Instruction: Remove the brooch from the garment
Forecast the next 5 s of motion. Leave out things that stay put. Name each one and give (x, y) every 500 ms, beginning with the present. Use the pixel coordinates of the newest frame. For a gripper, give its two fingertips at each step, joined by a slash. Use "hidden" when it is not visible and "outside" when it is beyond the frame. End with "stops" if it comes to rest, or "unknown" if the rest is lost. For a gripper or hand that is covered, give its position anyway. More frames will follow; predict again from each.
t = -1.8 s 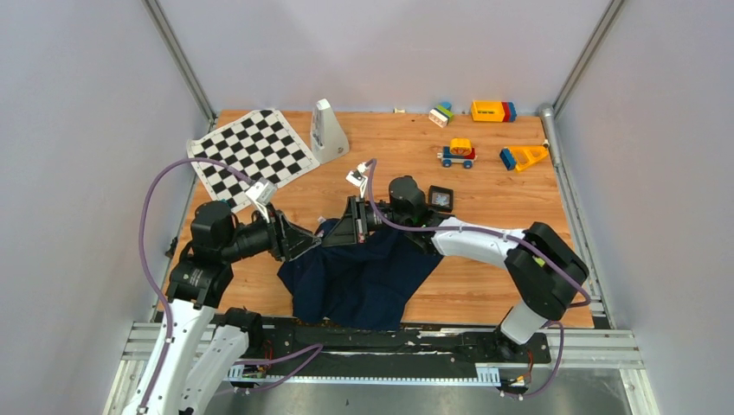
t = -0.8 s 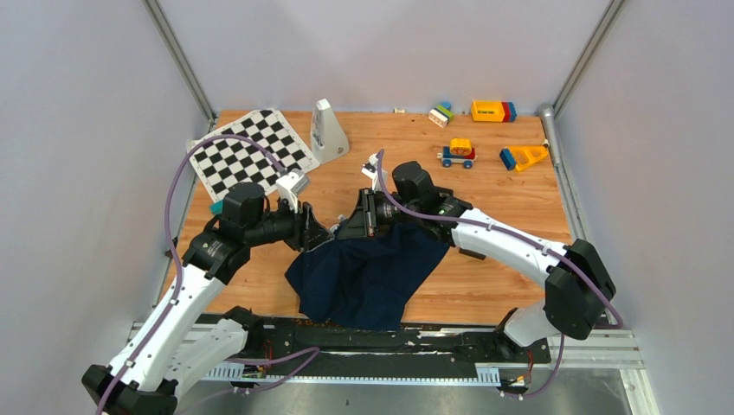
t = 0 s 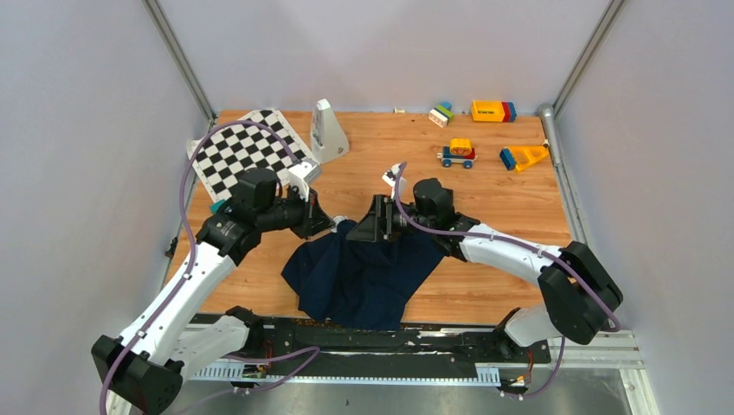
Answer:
robot's right gripper: (346, 236)/(357, 235) (334, 231)/(338, 227) (333, 228)/(333, 225) (332, 228)/(332, 227) (334, 230)/(333, 229) (334, 227)/(333, 228) (329, 226)/(330, 227) (341, 226)/(342, 226) (341, 231)/(343, 230) (350, 242)/(359, 238) (355, 220)/(361, 216)

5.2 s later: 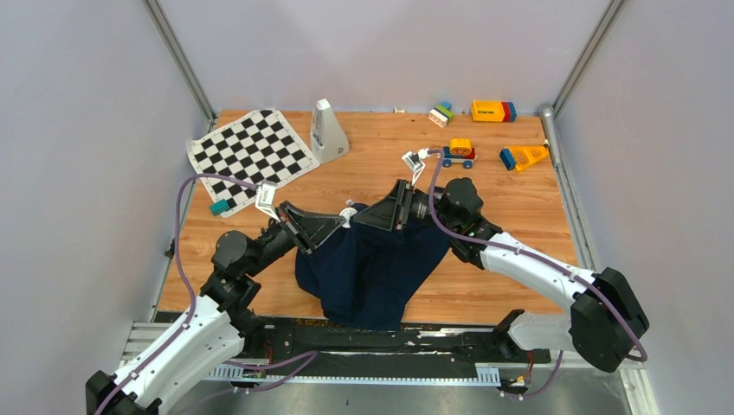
round white brooch: (347, 216) (348, 217) (347, 217) (347, 219) (344, 224) (331, 231) (322, 238) (321, 241) (346, 240) (352, 235) (352, 236)
robot's left gripper: (344, 216)/(344, 216) (346, 218)/(346, 218) (345, 221)/(345, 221) (347, 221)/(347, 221) (340, 226)/(340, 226) (329, 230)/(329, 230) (320, 239)/(320, 239) (318, 240)/(318, 240) (344, 237)/(344, 237) stops
robot's right gripper: (354, 217)/(356, 215) (351, 219)/(351, 219) (349, 220)/(349, 220) (349, 223)/(350, 223) (349, 232)/(357, 232) (344, 253)/(354, 247) (359, 212)/(359, 212) (362, 213)/(379, 211) (363, 234)/(367, 225) (356, 245)/(356, 238) (351, 240)/(352, 236)

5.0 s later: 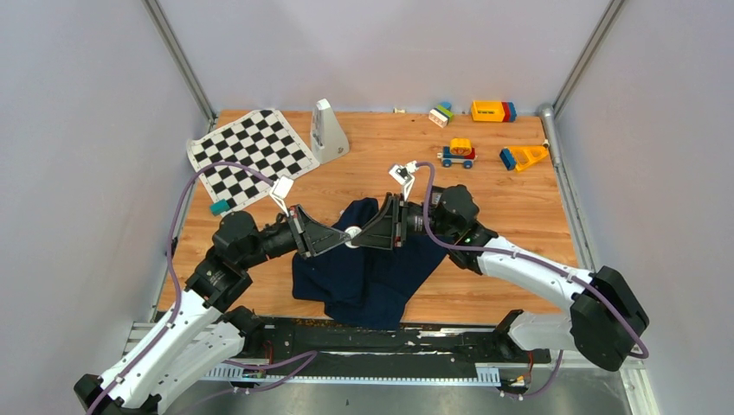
robot's right gripper: (351, 240)/(352, 237) (348, 240)/(348, 239) (345, 236)/(345, 236) (346, 232)/(351, 232) (363, 232)/(372, 230) (361, 254)/(363, 246) (356, 251)/(357, 246) (353, 249)/(354, 246) (349, 243)/(350, 242) stops

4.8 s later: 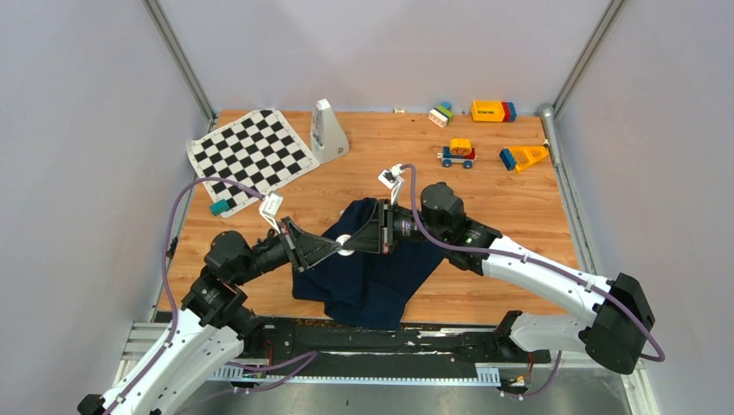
dark navy garment: (368, 264) (368, 264) (368, 264) (368, 264) (368, 264) (354, 253) (327, 233) stops
round white brooch: (344, 244) (342, 243) (337, 243) (346, 245) (391, 270) (349, 222) (352, 213) hidden hidden hidden hidden
black hinged display case: hidden hidden hidden hidden (474, 246) (474, 246) (473, 246) (471, 246) (458, 240) (418, 232) (407, 232)
robot's left gripper: (340, 244)/(340, 244) (339, 244)/(339, 244) (334, 244)/(334, 244) (341, 245)/(341, 245) (389, 267)/(389, 267) (327, 209)/(327, 209) (358, 218)/(358, 218) (352, 226)/(352, 226) (351, 231)/(366, 242) (379, 232)/(388, 241) (394, 229)/(394, 237)
robot's right gripper: (345, 243)/(347, 242) (344, 242)/(346, 241) (347, 239)/(352, 238) (366, 235)/(376, 233) (442, 222)/(462, 232) (460, 237)/(474, 245) (460, 242)/(470, 246) (459, 244)/(463, 245) (447, 239)/(449, 240) (414, 238)/(415, 238) (408, 238)/(408, 238)

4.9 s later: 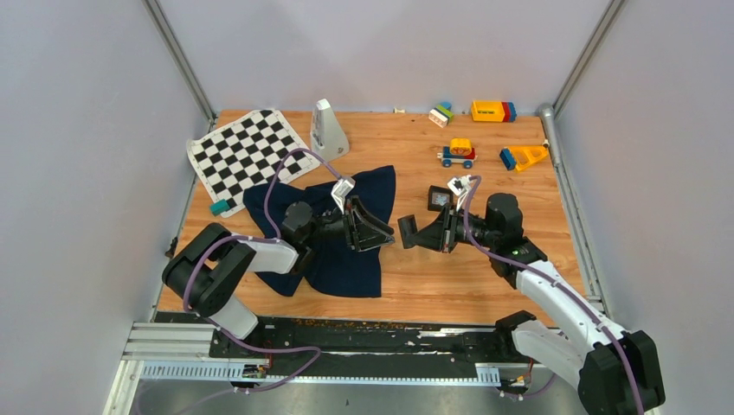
black hinged display case: (408, 232) (398, 235) (395, 233) (396, 239) (400, 235) (401, 236) (403, 233) (404, 234) (405, 234) (418, 232) (423, 236)
robot's left gripper: (393, 230)/(394, 238) (394, 230)/(394, 235) (395, 235)/(395, 235) (395, 239)/(395, 239) (399, 235)/(399, 235) (396, 235)/(396, 235) (393, 235)/(393, 235) (393, 236)/(393, 236) (393, 236)/(393, 236) (384, 226)/(389, 232) (351, 222)/(373, 234)
robot's right gripper: (408, 239)/(409, 238) (398, 243)/(399, 242) (394, 244)/(397, 242) (392, 246)/(392, 246) (402, 242)/(402, 241) (407, 237)/(407, 237) (413, 235)/(423, 233) (417, 237)/(422, 235) (418, 238)/(420, 238) (434, 236)/(436, 236) (440, 241)/(442, 242)

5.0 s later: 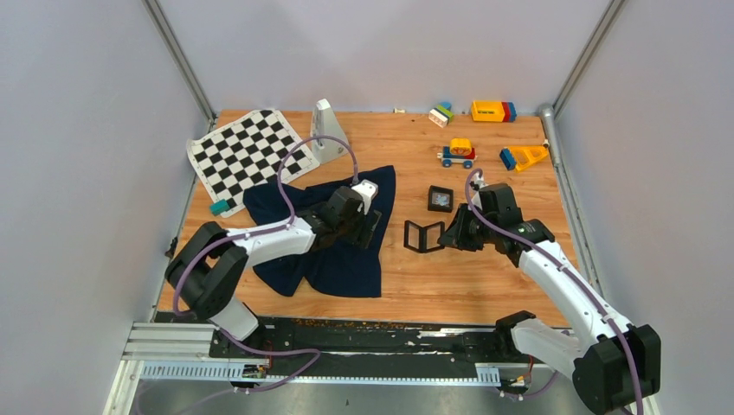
robot's left gripper: (349, 224)/(371, 236) (351, 225)/(367, 234) (347, 224)/(367, 234) (346, 227)/(361, 234) (347, 227)/(361, 233) (348, 228)/(359, 231) (343, 229)/(356, 235) (336, 231)/(355, 238) (337, 226)/(356, 234) stops

